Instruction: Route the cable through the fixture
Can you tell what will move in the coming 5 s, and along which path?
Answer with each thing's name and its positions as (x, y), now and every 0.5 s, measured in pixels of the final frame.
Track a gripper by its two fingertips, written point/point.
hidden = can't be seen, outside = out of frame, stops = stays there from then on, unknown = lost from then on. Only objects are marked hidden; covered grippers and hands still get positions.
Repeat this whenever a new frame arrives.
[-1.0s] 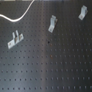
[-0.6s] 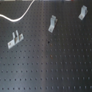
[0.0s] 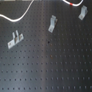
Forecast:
white cable: (71, 4) (70, 2) (69, 1) (69, 1) (69, 2) (68, 3) (69, 2) (69, 1) stops
robot gripper: outside (85, 5)/(87, 4) (81, 8)/(83, 7) (79, 8)/(81, 7) (73, 7)/(74, 6) (66, 3)/(68, 2) (67, 2)/(69, 1) outside outside (82, 2)/(83, 1) (81, 3)/(83, 1)

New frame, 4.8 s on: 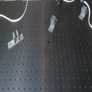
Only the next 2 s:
robot gripper: (82, 2)/(84, 1) (81, 3)/(82, 2) (79, 3)/(81, 2) (78, 4)/(80, 3) (76, 7)/(78, 6)

